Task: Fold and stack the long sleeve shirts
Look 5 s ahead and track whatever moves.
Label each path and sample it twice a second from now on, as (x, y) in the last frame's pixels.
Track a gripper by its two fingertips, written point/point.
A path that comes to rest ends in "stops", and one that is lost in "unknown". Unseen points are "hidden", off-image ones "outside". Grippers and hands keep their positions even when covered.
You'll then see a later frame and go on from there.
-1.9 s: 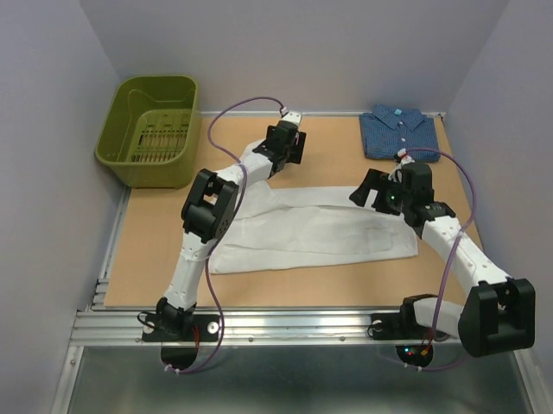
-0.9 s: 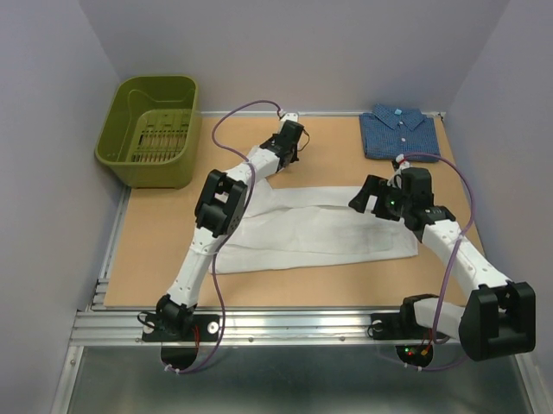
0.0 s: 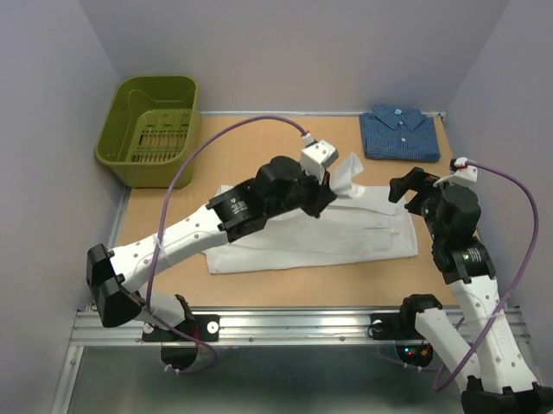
white long sleeve shirt: (311, 226) (307, 228) (303, 230) (300, 231) (299, 232) (303, 230) stops
robot's left gripper: (335, 194)/(335, 194) (304, 257)/(304, 257) (283, 285)/(283, 285) (273, 300)/(273, 300) (268, 299)/(268, 299) (295, 250)/(295, 250) (334, 202)/(334, 202) (333, 179)/(343, 199) (230, 169)/(251, 168) (216, 193)/(230, 187) (219, 197)/(228, 193)
robot's right gripper: (394, 178)/(422, 188) (376, 188)/(402, 192) (362, 199)/(386, 206) (336, 198)/(350, 201) (326, 210)/(337, 211) (338, 186)/(360, 188) (371, 182)/(397, 189) (381, 184)/(409, 193) (370, 192)/(396, 200) (387, 193)/(406, 207) (385, 199)/(399, 210)

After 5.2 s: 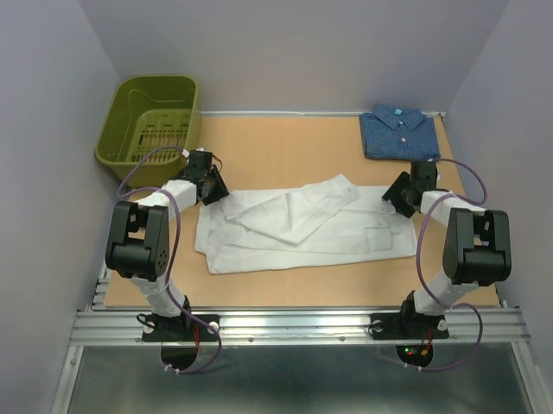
robot's left gripper: (218, 198)/(226, 194) (222, 196)/(222, 196) (218, 197)/(218, 197) (202, 190)/(219, 179) (178, 185)/(203, 175) (180, 189)/(206, 180) (179, 187)/(206, 179) (180, 187)/(206, 179) (168, 182)/(195, 172) (159, 182)/(187, 171) (159, 182)/(187, 171)
robot's right gripper: (385, 199)/(397, 208) (393, 204)/(393, 205) (398, 208)/(399, 208) (384, 185)/(400, 195) (346, 190)/(363, 194) (341, 189)/(355, 191) (340, 193)/(345, 193) (339, 181)/(339, 181) (293, 209)/(293, 209) (263, 266)/(263, 266) (319, 189)/(319, 189)

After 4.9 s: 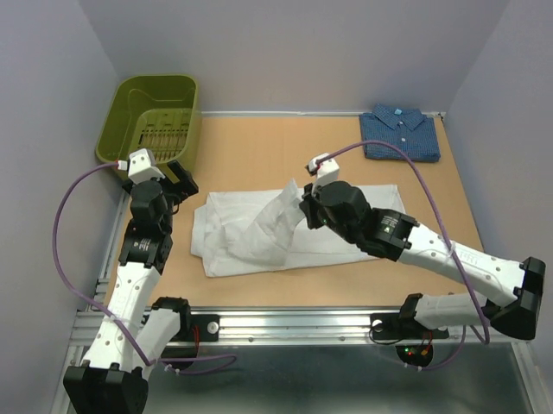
robot's left gripper: (159, 182)/(187, 171) (162, 183)/(190, 172) (177, 183)/(204, 175) (226, 199)/(245, 196) (243, 193)/(250, 191) (229, 216)/(230, 216) (222, 212)/(228, 209) (237, 210)/(241, 207) (234, 214)/(236, 212) (227, 213)/(246, 201) (238, 229)/(258, 217)
robot's right gripper: (301, 201)/(301, 201) (359, 193)/(359, 193) (355, 202)/(372, 203) (308, 216)/(328, 211) (272, 232)/(279, 228) (284, 249)/(288, 247) (283, 245)/(289, 242) (258, 232)/(265, 229) (273, 254)/(278, 252) (297, 234)/(317, 226) (323, 233)/(346, 226)

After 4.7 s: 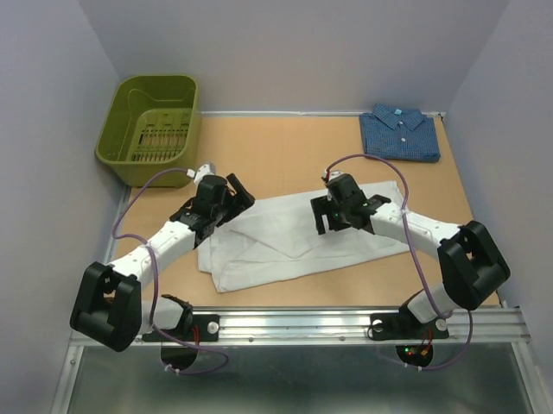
white long sleeve shirt: (302, 234) (297, 235) (293, 236) (290, 237) (290, 234) (288, 230) (287, 220) (285, 205) stops
robot's left gripper: (232, 211)/(252, 198) (244, 220)/(264, 209) (260, 181)/(281, 175) (270, 152)/(292, 150) (246, 146)/(270, 139) (249, 195)/(273, 190) (259, 183)/(281, 178) (264, 162)/(286, 159) (244, 144)/(269, 138) (226, 236)/(248, 230) (233, 259)/(253, 252)
robot's right gripper: (318, 227)/(340, 221) (322, 237)/(343, 230) (297, 252)/(316, 245) (267, 255)/(285, 247) (297, 238)/(318, 230) (306, 252)/(328, 245) (299, 254)/(320, 249) (286, 237)/(307, 234) (304, 242)/(322, 239) (322, 264)/(334, 262) (328, 267)/(340, 267)

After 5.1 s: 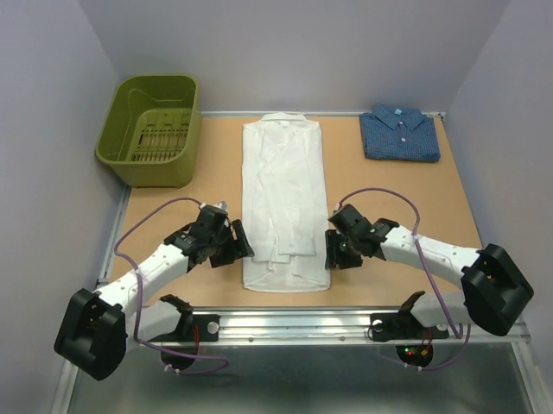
white long sleeve shirt: (284, 204) (284, 204) (284, 204) (284, 205) (285, 206) (285, 203) (284, 185) (284, 177) stops
robot's left gripper: (234, 260)/(253, 253) (244, 272)/(258, 268) (243, 283)/(255, 280) (248, 282)/(248, 282) (247, 284)/(247, 284) (252, 276)/(252, 276) (250, 213)/(250, 213) (255, 170)/(255, 170) (251, 168)/(251, 168) (242, 168)/(257, 156) (210, 146)/(233, 133)
robot's right gripper: (326, 267)/(339, 267) (322, 278)/(334, 279) (320, 280)/(332, 282) (321, 283)/(328, 284) (328, 287)/(328, 287) (333, 277)/(333, 277) (326, 216)/(326, 216) (319, 179)/(319, 179) (315, 165)/(315, 165) (304, 164)/(320, 163) (263, 181)/(280, 168)

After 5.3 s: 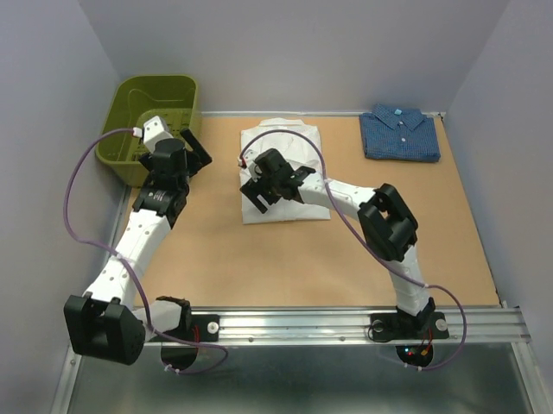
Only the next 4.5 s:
robot's left gripper: (175, 164)/(201, 149) (169, 171)/(195, 156) (173, 172)/(199, 157) (173, 171)/(198, 157) (173, 171)/(198, 157) (173, 171)/(198, 157) (174, 172)/(199, 158) (201, 178)/(225, 168) (240, 207)/(259, 200) (250, 207)/(251, 207)
robot's right gripper: (258, 203)/(273, 186) (263, 187)/(279, 170) (258, 183)/(272, 169) (250, 176)/(267, 168) (253, 180)/(267, 174) (266, 171)/(267, 170) (280, 152)/(292, 147) (293, 148)/(314, 143) (328, 165)/(347, 170) (324, 194)/(336, 198)

